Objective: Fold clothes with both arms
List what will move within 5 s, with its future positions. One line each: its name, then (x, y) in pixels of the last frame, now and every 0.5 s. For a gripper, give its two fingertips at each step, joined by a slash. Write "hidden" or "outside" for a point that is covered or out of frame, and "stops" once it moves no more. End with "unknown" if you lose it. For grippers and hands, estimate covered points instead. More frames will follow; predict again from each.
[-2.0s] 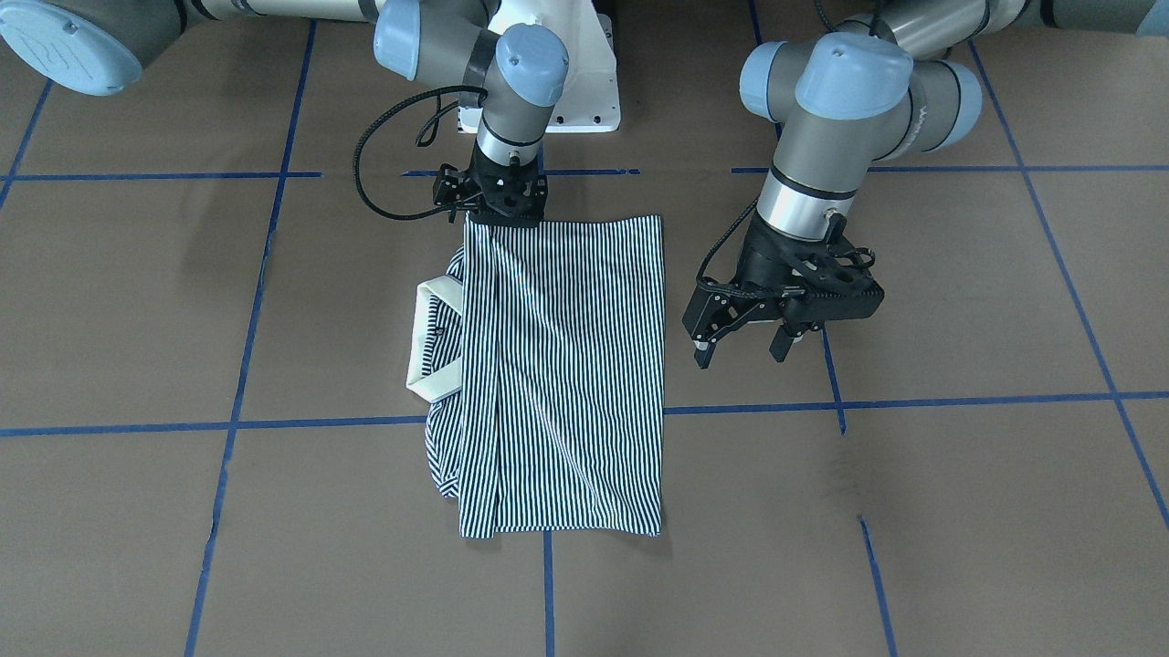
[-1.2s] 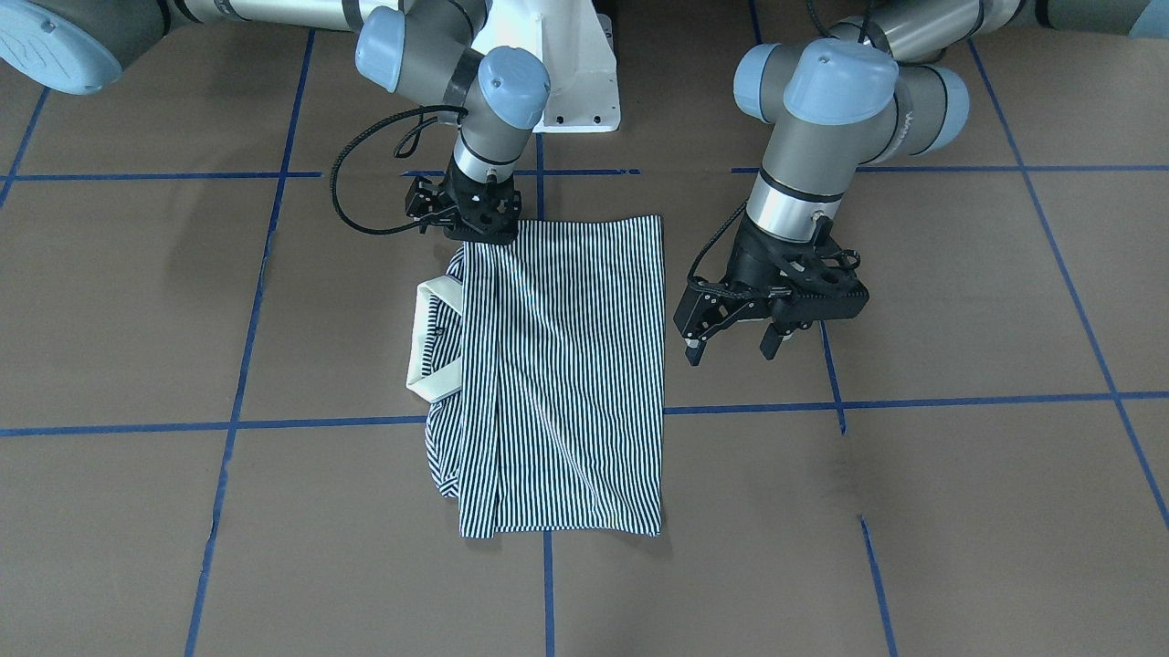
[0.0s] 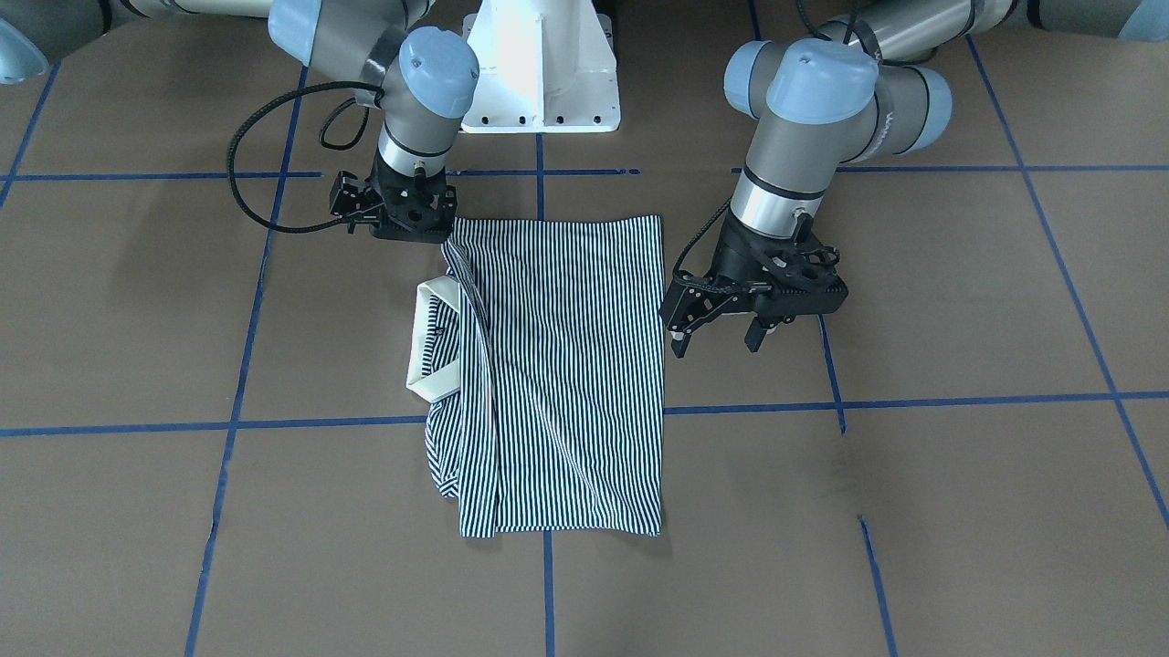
robot's right gripper: (420, 237)/(356, 231) (491, 273)/(427, 278) (495, 286)/(433, 290) (473, 290)/(412, 292) (448, 296)/(385, 296) (389, 303)/(322, 304) (396, 328)/(325, 333) (475, 395)/(404, 407) (500, 402)/(438, 417) (492, 397)/(446, 409) (487, 393)/(459, 400)

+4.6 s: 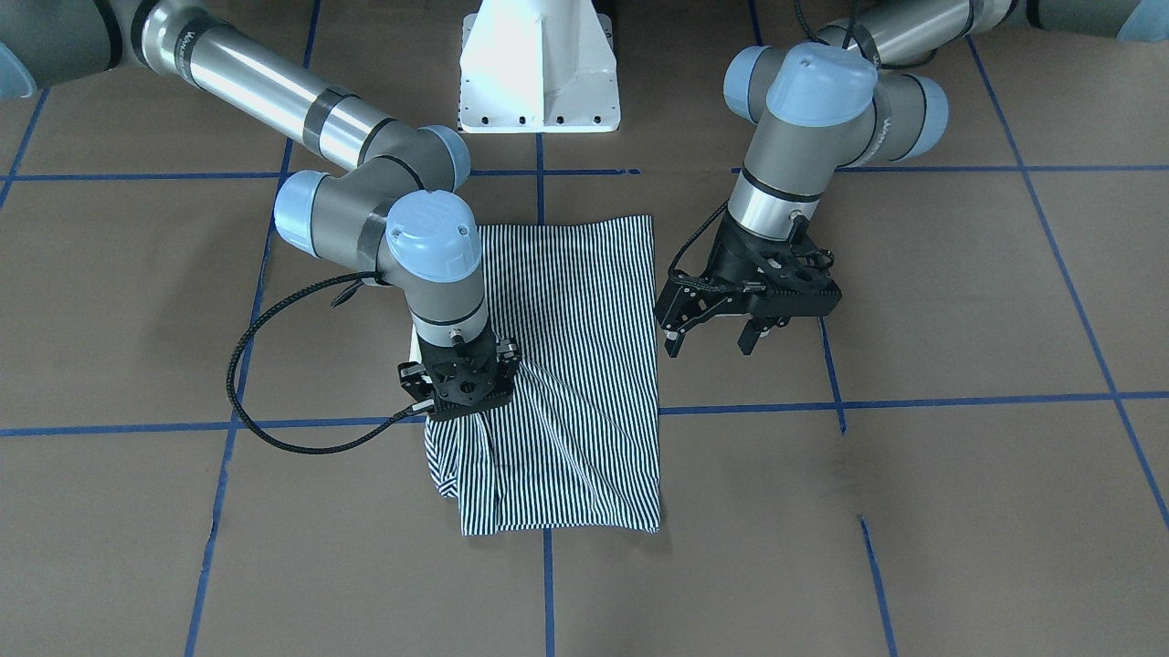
striped shirt with white collar: (541, 370) (541, 370) (541, 370) (541, 370) (541, 370) (540, 371) (533, 371) (526, 372) stops
robot's right gripper: (491, 397)/(448, 408) (483, 393)/(463, 399) (481, 392)/(468, 395) (482, 394)/(461, 400) (484, 395)/(468, 399) (475, 397)/(475, 397) (455, 400)/(455, 401) (418, 384)/(417, 384) (398, 383)/(398, 383) (382, 395)/(365, 399) (388, 413)/(320, 432)

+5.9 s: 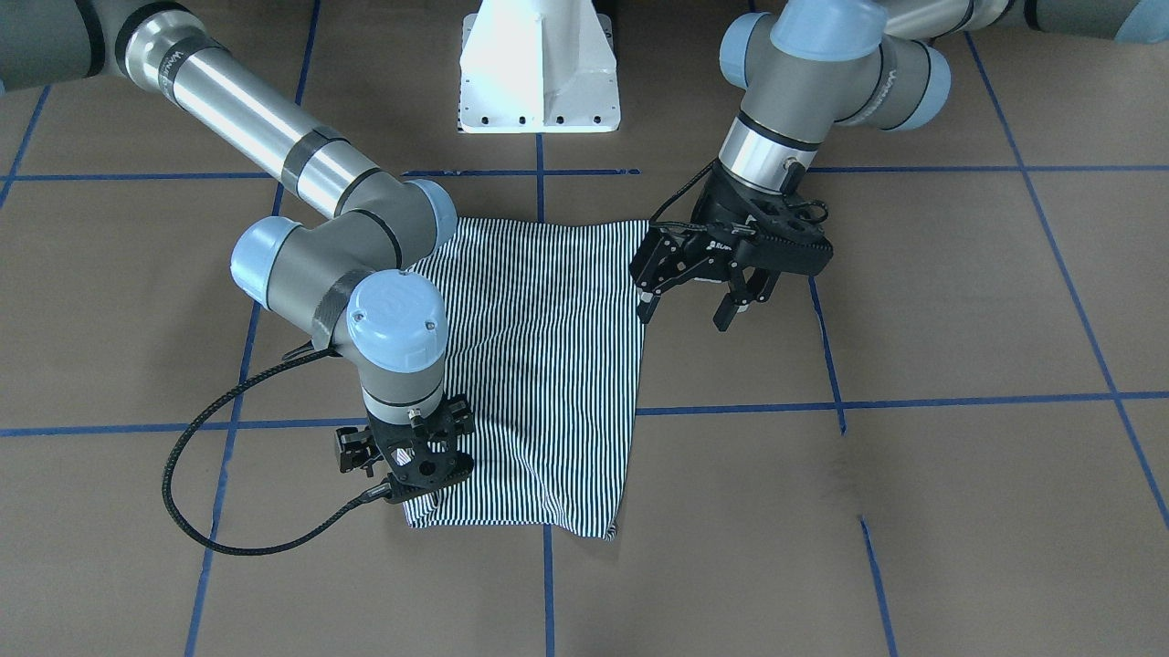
robot's left gripper: (714, 329)/(643, 320) (713, 328)/(641, 319) (709, 327)/(638, 317) (708, 323)/(638, 314) (721, 266)/(667, 275) (675, 223)/(631, 243) (660, 230)/(617, 253) (661, 231)/(619, 253) (661, 228)/(619, 250) (659, 228)/(621, 248) (651, 231)/(628, 243)
robot's right gripper: (443, 448)/(373, 471) (428, 450)/(359, 473) (371, 473)/(297, 498) (329, 482)/(249, 512) (355, 380)/(278, 400) (398, 316)/(325, 323) (409, 312)/(336, 318) stops

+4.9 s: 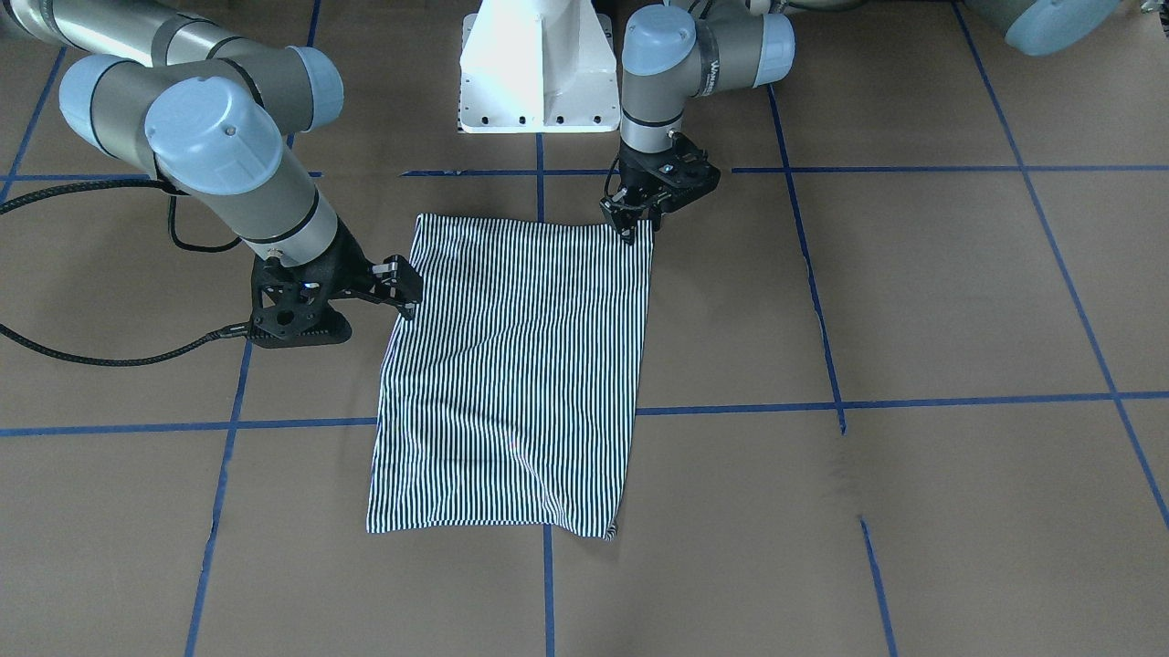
robot's left gripper: (654, 229)/(625, 244) (642, 234)/(635, 237) (633, 225)/(632, 226) (632, 213)/(631, 214) stops
robot's right gripper: (408, 314)/(336, 320) (408, 315)/(335, 320) (408, 314)/(335, 319) (445, 291)/(380, 287) (500, 247)/(454, 222) (492, 235)/(454, 202) (491, 236)/(454, 203) (485, 248)/(447, 215) (480, 250)/(445, 218) (477, 246)/(453, 224) (478, 242)/(460, 226)

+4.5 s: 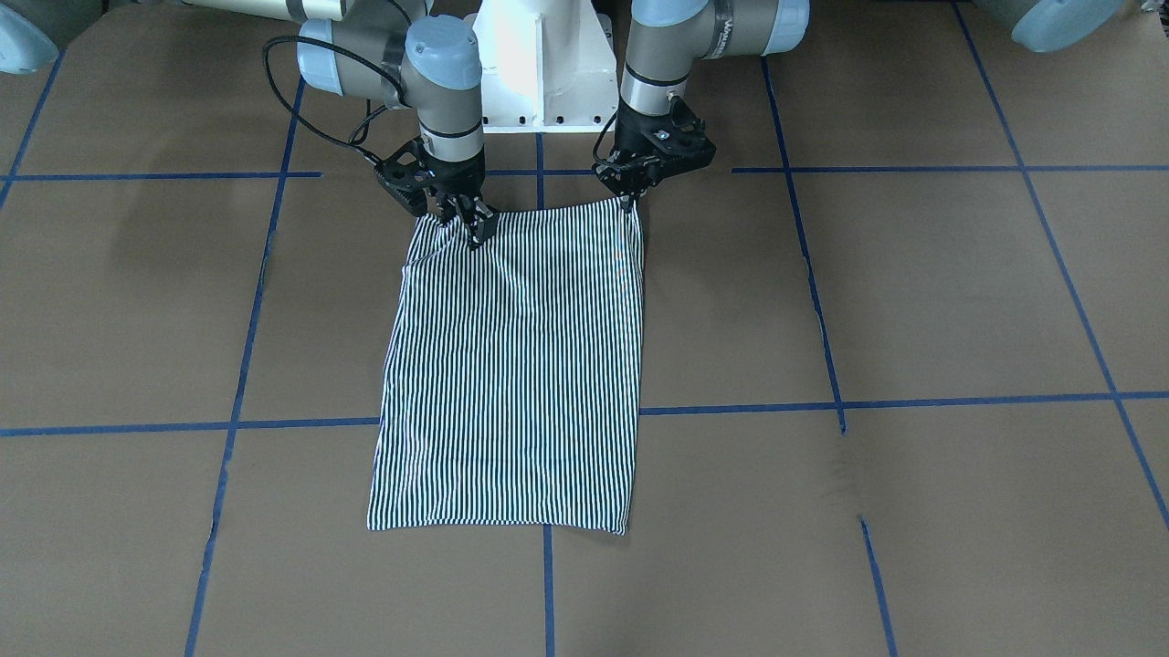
striped shirt with white collar: (513, 369) (513, 366) (512, 364) (513, 359) (524, 325) (535, 291) (542, 310) (549, 341) (552, 362) (552, 375) (552, 385)
robot's left gripper: (628, 212)/(626, 212) (627, 212)/(626, 212) (627, 212)/(625, 213) (620, 204)/(618, 205) (587, 140)/(585, 140) (589, 100)/(587, 100) (620, 145)/(618, 145) (647, 236)/(645, 237) (642, 285)/(640, 286) (685, 368)/(675, 379) (763, 464)/(722, 505)
robot's right gripper: (477, 246)/(452, 223) (478, 243)/(459, 226) (474, 237)/(471, 234) (474, 237)/(471, 234) (471, 202)/(468, 199) (472, 180)/(468, 178) (477, 220)/(473, 218) (499, 337)/(495, 335) (508, 376)/(503, 374) (508, 426)/(501, 423) (482, 508)/(421, 485)

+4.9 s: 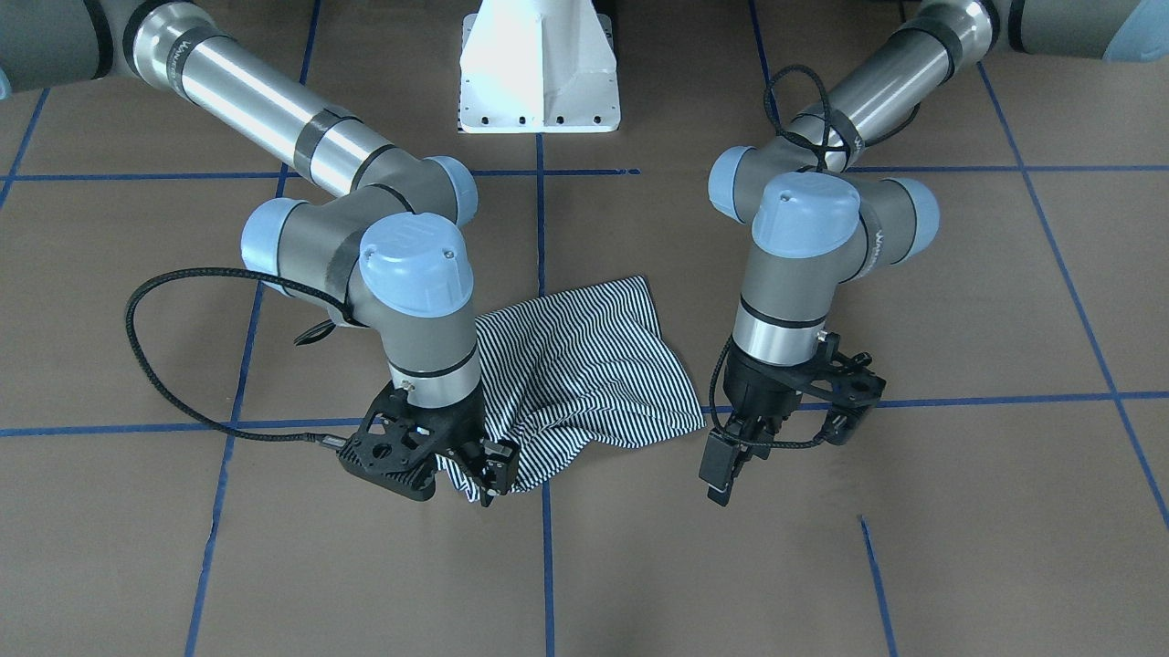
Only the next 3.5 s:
robot's left gripper: (753, 460)/(716, 498) (771, 439)/(722, 473) (839, 380)/(782, 400) (993, 335)/(922, 345) outside outside outside outside
robot's right gripper: (489, 499)/(436, 478) (423, 517)/(347, 496) (269, 457)/(192, 449) (161, 400)/(83, 399) outside outside outside outside

